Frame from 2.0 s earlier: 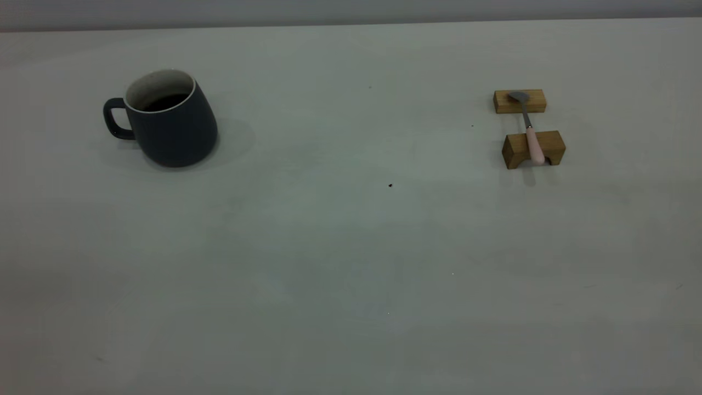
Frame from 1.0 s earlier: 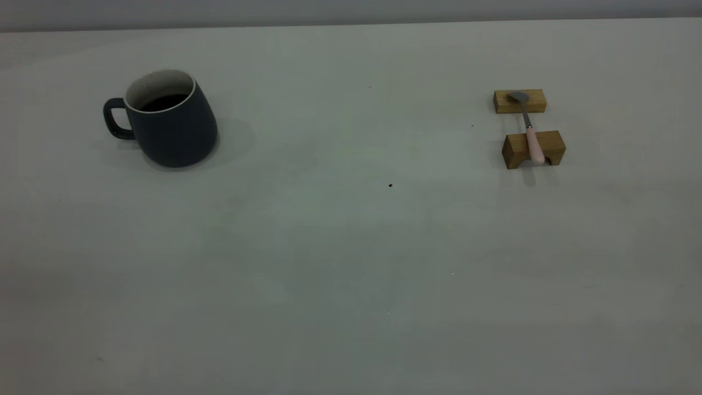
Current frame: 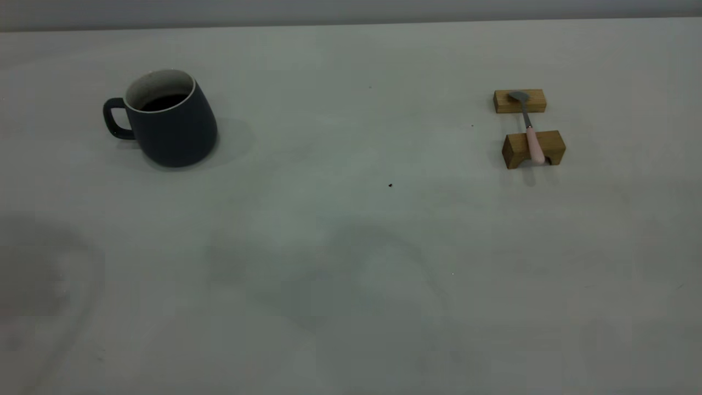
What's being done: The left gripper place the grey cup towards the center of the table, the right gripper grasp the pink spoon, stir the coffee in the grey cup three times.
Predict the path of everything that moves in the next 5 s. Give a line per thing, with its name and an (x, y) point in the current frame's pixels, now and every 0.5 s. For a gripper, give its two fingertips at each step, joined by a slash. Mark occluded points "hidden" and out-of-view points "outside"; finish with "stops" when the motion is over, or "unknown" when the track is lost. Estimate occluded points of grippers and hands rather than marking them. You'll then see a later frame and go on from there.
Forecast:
dark grey cup of coffee: (166, 119) (166, 119) (166, 119) (166, 118) (185, 117) (241, 126) (305, 137) (330, 142) stops
robot's left gripper: outside outside/(13, 47) (98, 70)/(99, 106) (122, 91)/(118, 124) (136, 104)/(134, 116) (219, 114)/(217, 126) (288, 123)/(286, 137) (292, 115)/(288, 141) (288, 56)/(288, 102) outside outside

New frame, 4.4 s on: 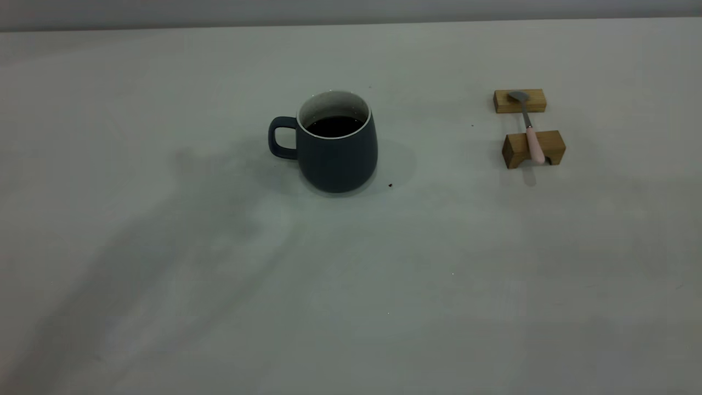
robot's right gripper: outside outside outside outside outside outside outside outside (584, 107)/(634, 101) (535, 154)/(577, 144) (524, 162)/(562, 152)

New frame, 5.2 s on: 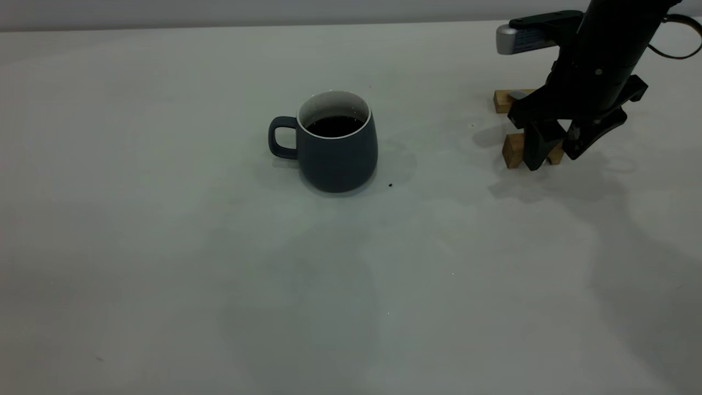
pink-handled spoon: hidden hidden (510, 18) hidden hidden (317, 74) (316, 105) (330, 107) (344, 110) (345, 113) (342, 116)
robot's right gripper: (529, 166)/(566, 155) (535, 163)/(560, 155) (545, 93)/(555, 91) outside outside (287, 16)/(285, 26) (294, 55)/(293, 64) (313, 66)/(312, 73) (326, 66)/(327, 76) (301, 54)/(302, 65) (323, 81)/(324, 90)

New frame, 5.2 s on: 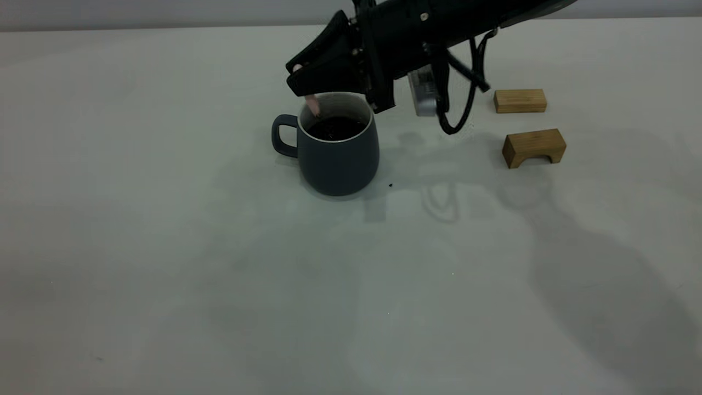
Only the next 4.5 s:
robot's right gripper: (298, 76)/(298, 85) (321, 80)/(324, 91) (303, 88)/(305, 99) (305, 90)/(308, 104) (295, 63)/(323, 117) outside outside outside outside outside

